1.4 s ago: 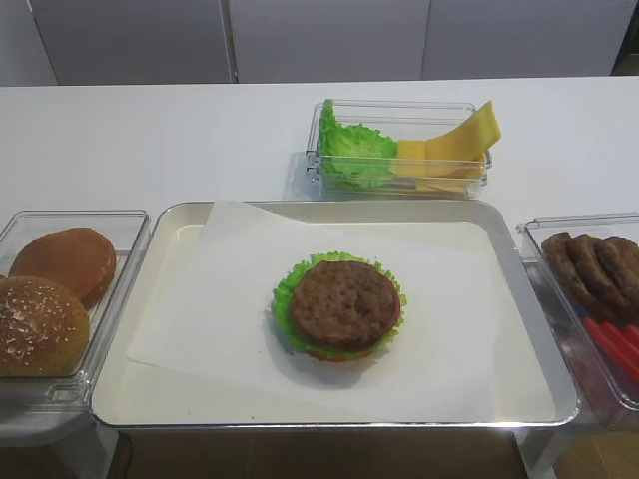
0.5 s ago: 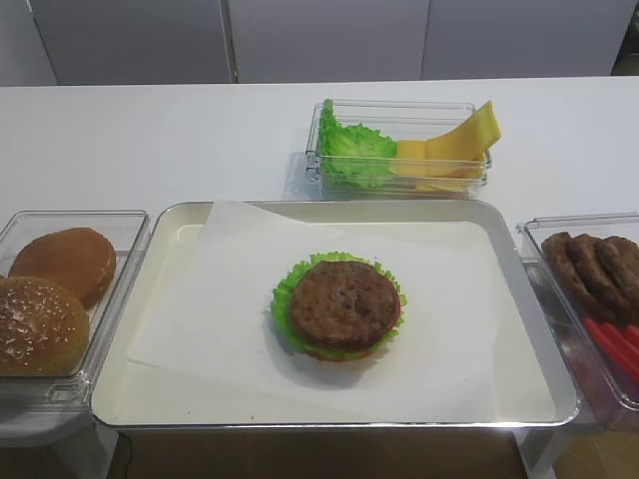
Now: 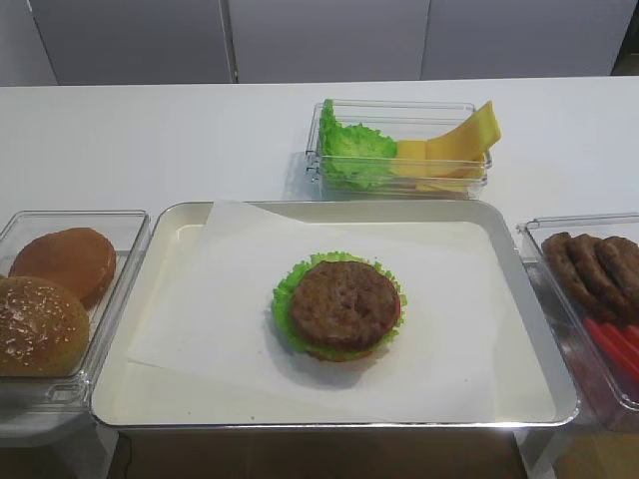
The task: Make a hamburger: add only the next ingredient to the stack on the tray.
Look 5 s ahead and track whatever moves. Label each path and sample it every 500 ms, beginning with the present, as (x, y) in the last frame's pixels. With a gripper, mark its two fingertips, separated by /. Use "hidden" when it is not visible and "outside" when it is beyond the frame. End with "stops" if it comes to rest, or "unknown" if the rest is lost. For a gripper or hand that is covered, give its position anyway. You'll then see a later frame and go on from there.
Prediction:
yellow cheese slice: (461, 144) (461, 144) (461, 144) (461, 144) (461, 144) (461, 144) (463, 144) (472, 137) (486, 121) (504, 115) (508, 109)
robot's right gripper: outside outside outside (512, 103)/(549, 109) (475, 130)/(504, 135) (483, 138)/(494, 140) (485, 142)/(488, 142) (490, 122)/(494, 122) (493, 91)/(496, 92) (503, 61)/(507, 62) (508, 42)/(511, 43)

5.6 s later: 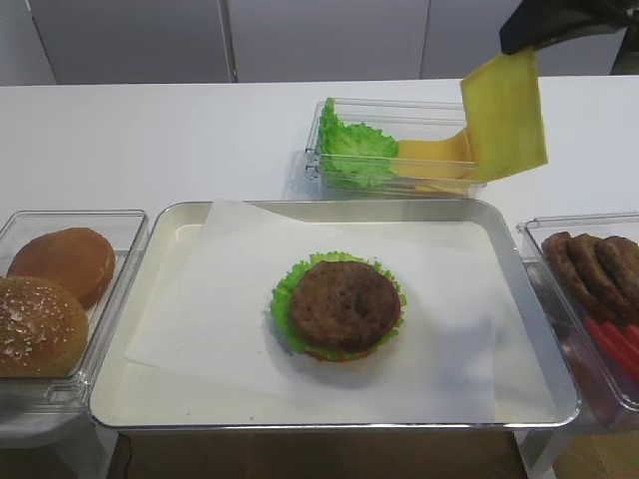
yellow cheese slice: (504, 116) (503, 153) (482, 191) (420, 206) (360, 238) (321, 272) (325, 287) (346, 289) (366, 291) (373, 293) (375, 295)
robot's right gripper: (503, 44)/(507, 45) (498, 82)/(501, 83) (466, 119)/(470, 121) (395, 136)/(399, 137) (328, 168)/(332, 169) (302, 210)/(306, 210) (342, 230)/(346, 229) (367, 230)/(371, 229) (364, 225)/(368, 223) (364, 237)/(368, 235) (347, 247)/(393, 224)

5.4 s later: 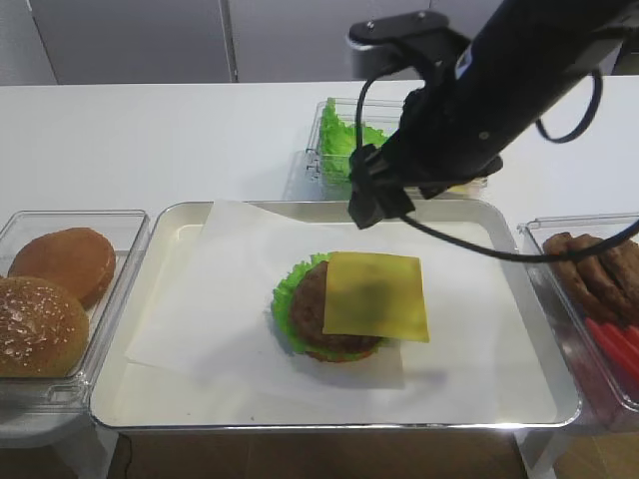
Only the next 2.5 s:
robot's right gripper: (360, 220)/(417, 193) (569, 154)/(625, 146) outside outside outside outside

